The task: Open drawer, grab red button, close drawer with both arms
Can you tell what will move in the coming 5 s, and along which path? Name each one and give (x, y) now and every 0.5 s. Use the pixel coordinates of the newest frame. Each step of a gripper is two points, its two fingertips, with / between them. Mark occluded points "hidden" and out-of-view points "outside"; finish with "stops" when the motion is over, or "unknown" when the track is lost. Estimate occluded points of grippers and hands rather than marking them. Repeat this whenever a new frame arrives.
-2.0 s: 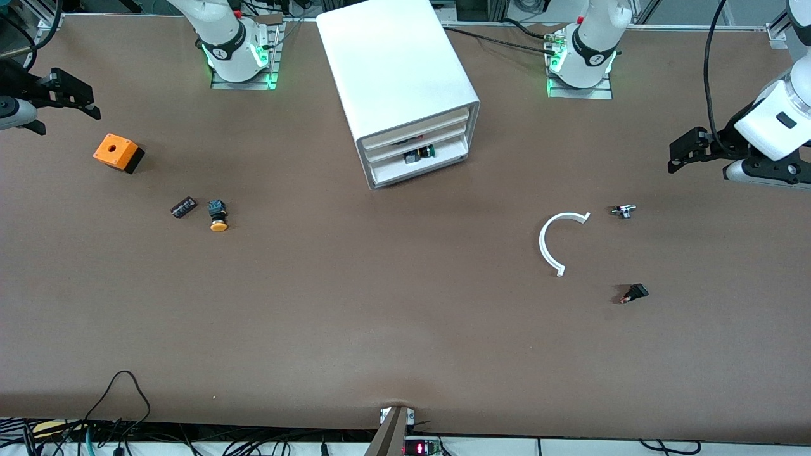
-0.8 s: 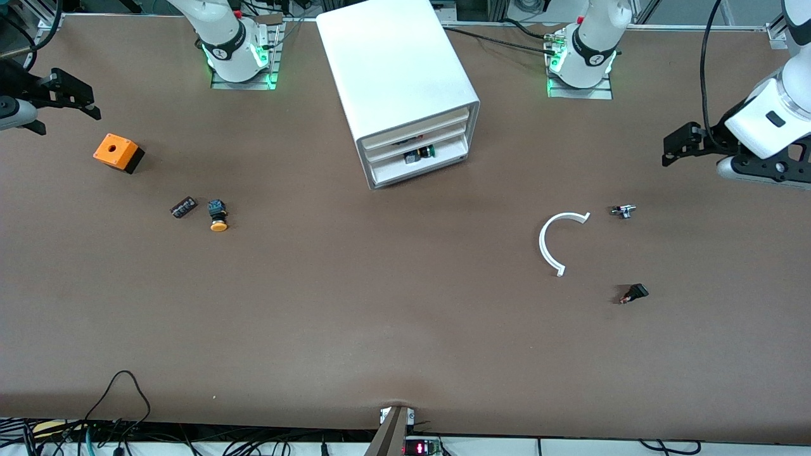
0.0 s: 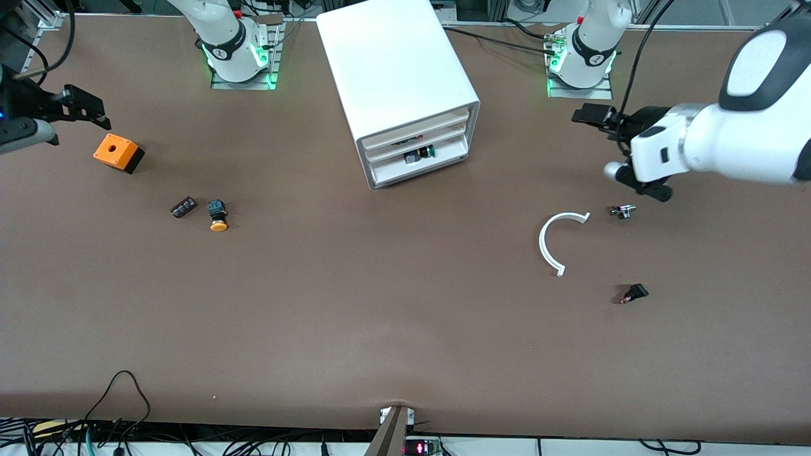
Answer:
robot's left gripper: (573, 116)/(605, 133) (536, 131)/(555, 150) (525, 155)/(537, 176) (456, 167)/(468, 189) (473, 166)/(481, 189) (470, 158)/(476, 179) (451, 153)/(460, 178) (450, 143)/(458, 167) (445, 132)/(452, 154) (440, 132)/(445, 146) (439, 135)/(442, 143)
robot's right gripper: (60, 141)/(108, 127) (74, 152)/(120, 138) (81, 157)/(125, 143) (79, 161)/(123, 143) (90, 174)/(131, 151) (128, 202)/(164, 173) (182, 231)/(213, 196) (199, 246)/(224, 207) (259, 241)/(275, 199) (294, 243)/(304, 200) (307, 255)/(316, 213)

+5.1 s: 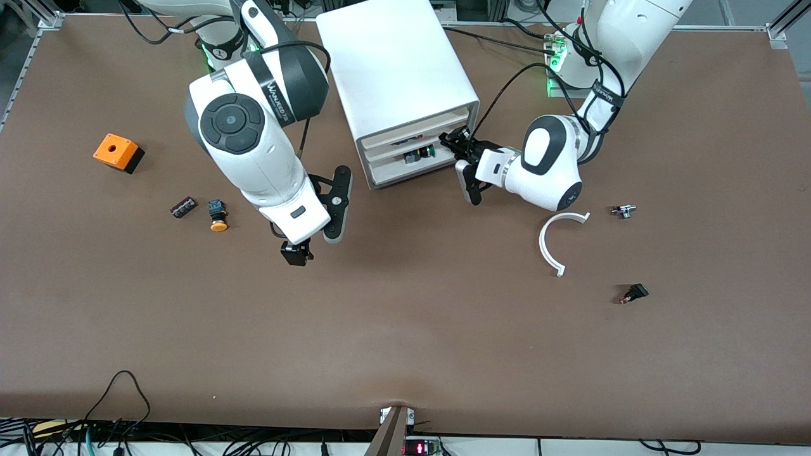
white drawer: (403, 101) (403, 101) (403, 105) (411, 128) (420, 150) (427, 166) stops
red push button: (407, 138) (407, 138) (406, 140) (415, 162) (425, 184) (432, 200) stops
robot's left gripper: (440, 136)/(441, 141) (440, 137)/(441, 141) (439, 139)/(440, 142) (450, 165)/(451, 169) (464, 195)/(465, 199) (467, 203)/(471, 214) (487, 201)/(498, 229) (531, 210)/(552, 239) (610, 224)/(643, 258) (639, 234)/(687, 259) (658, 237)/(713, 244)
robot's right gripper: (307, 257)/(316, 215) (312, 264)/(321, 223) (316, 267)/(324, 225) (318, 266)/(325, 225) (333, 258)/(338, 217) (364, 241)/(362, 201) (396, 224)/(388, 187) (402, 221)/(393, 185) (417, 211)/(409, 177) (421, 219)/(413, 186) (425, 217)/(416, 184)

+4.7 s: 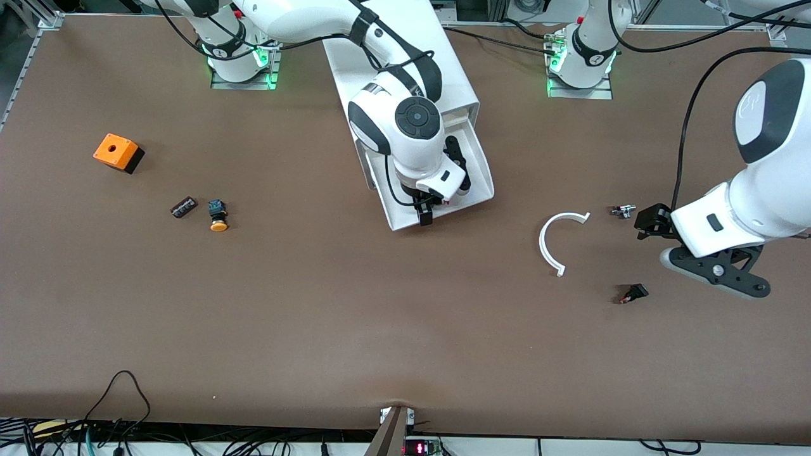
red push button: (432, 200) (432, 200) (432, 200) (432, 200) (432, 200) (432, 200) (431, 195) (423, 189) (389, 204) (355, 219) (304, 249)
robot's left gripper: (642, 235)/(693, 254) (660, 231)/(714, 236) (656, 191)/(706, 194) (654, 191)/(704, 193) (654, 191)/(704, 193) (653, 191)/(703, 193) (653, 191)/(703, 193) (649, 189)/(698, 192) (601, 193)/(646, 190) (529, 248)/(565, 240) (452, 234)/(487, 223)
robot's right gripper: (422, 220)/(413, 186) (429, 214)/(419, 181) (429, 214)/(420, 181) (426, 217)/(419, 185) (423, 213)/(420, 194) (423, 211)/(420, 196) (422, 208)/(419, 193) (414, 201)/(412, 185) (378, 198)/(381, 180) (338, 223)/(349, 206) (291, 248)/(308, 238)

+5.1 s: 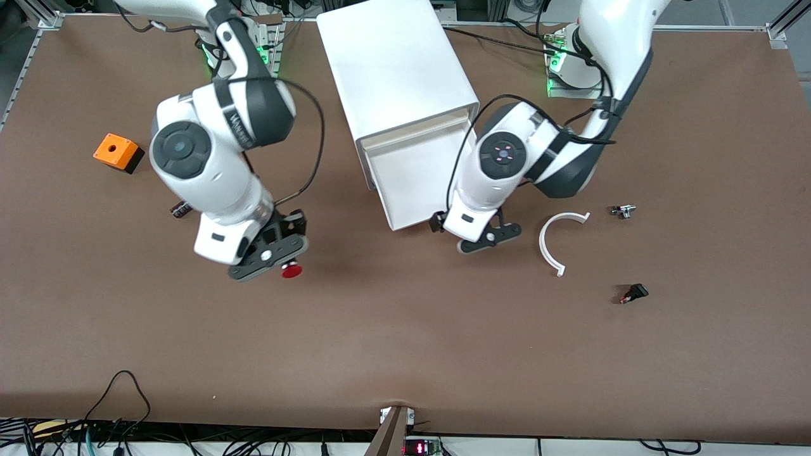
white drawer: (427, 166) (427, 166) (427, 165) (423, 153) (415, 134) (407, 112) (403, 102) stops
red push button: (289, 258) (270, 248) (256, 244) (249, 234) (255, 219) (263, 217) (271, 214) stops
robot's left gripper: (440, 228)/(475, 216) (432, 225)/(466, 214) (435, 228)/(469, 218) (428, 211)/(462, 202) (421, 190)/(455, 182) (408, 173)/(442, 165) (409, 161)/(443, 152) (406, 157)/(440, 148) (409, 167)/(444, 158) (468, 205)/(508, 195) (556, 228)/(602, 223)
robot's right gripper: (274, 255)/(292, 247) (263, 247)/(280, 243) (249, 239)/(266, 238) (239, 233)/(255, 231) (251, 209)/(266, 208) (257, 208)/(271, 206) (263, 208)/(279, 205) (254, 212)/(287, 206) (225, 212)/(267, 204) (171, 210)/(218, 204) (89, 195)/(140, 186)

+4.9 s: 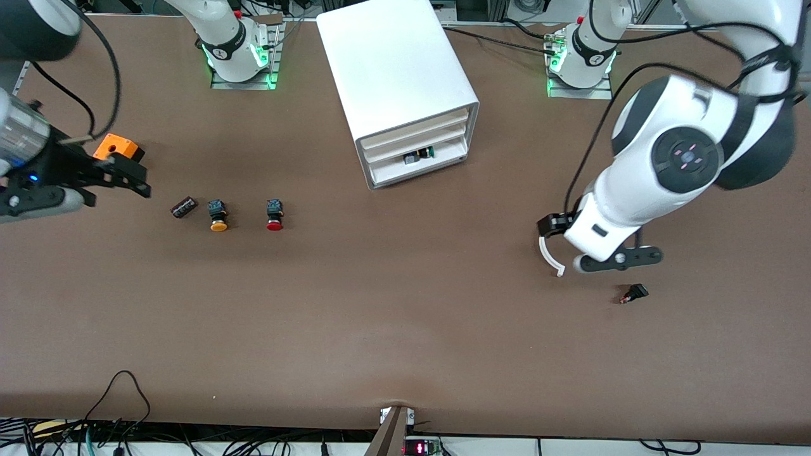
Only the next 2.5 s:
robot's left gripper: (549, 231)/(594, 226) (614, 216)/(665, 217) (663, 183)/(714, 185) (659, 165)/(709, 168) stops
robot's right gripper: (95, 200)/(146, 192) (46, 179)/(98, 170) (21, 179)/(76, 167) (26, 180)/(80, 165) (23, 173)/(78, 159) (28, 162)/(82, 147)

